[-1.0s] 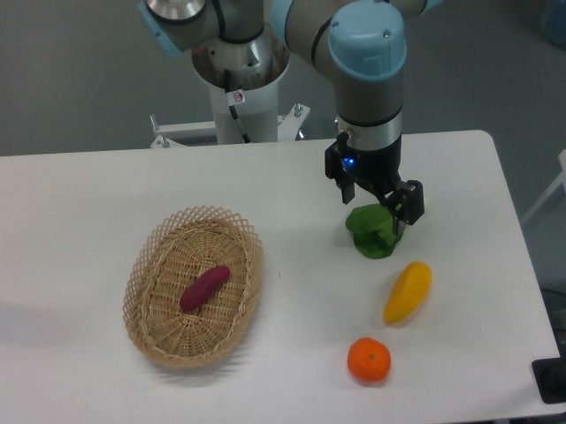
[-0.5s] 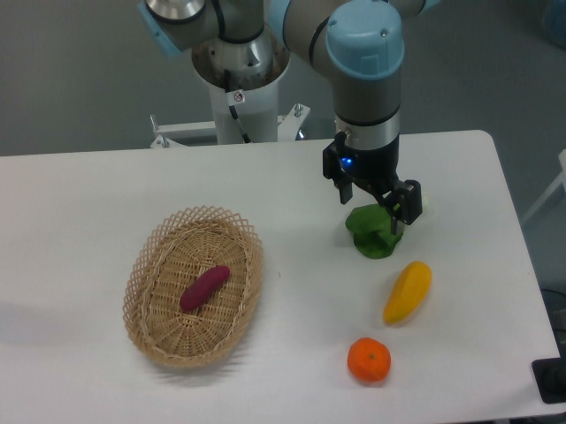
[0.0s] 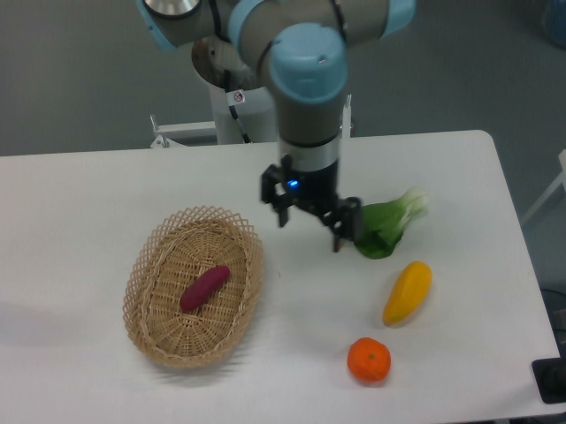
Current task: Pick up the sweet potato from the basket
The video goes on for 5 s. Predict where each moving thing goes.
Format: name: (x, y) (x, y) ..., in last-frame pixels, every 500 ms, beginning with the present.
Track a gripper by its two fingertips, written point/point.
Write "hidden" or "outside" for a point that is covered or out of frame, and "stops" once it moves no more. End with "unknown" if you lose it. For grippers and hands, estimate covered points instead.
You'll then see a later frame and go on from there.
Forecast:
purple sweet potato: (204, 288) (204, 288) (204, 288) (204, 288) (205, 289) (205, 290) (216, 297) (274, 293) (358, 254) (405, 223) (416, 216)
gripper: (339, 246)/(287, 224) (270, 263)/(224, 240) (241, 290)/(201, 263) (223, 294)/(185, 268) (223, 299)/(185, 273) (210, 294)/(198, 286) (212, 295)/(201, 288) (274, 307)/(260, 301) (374, 251)/(360, 245) (424, 219)/(410, 213) (424, 220)/(410, 213)

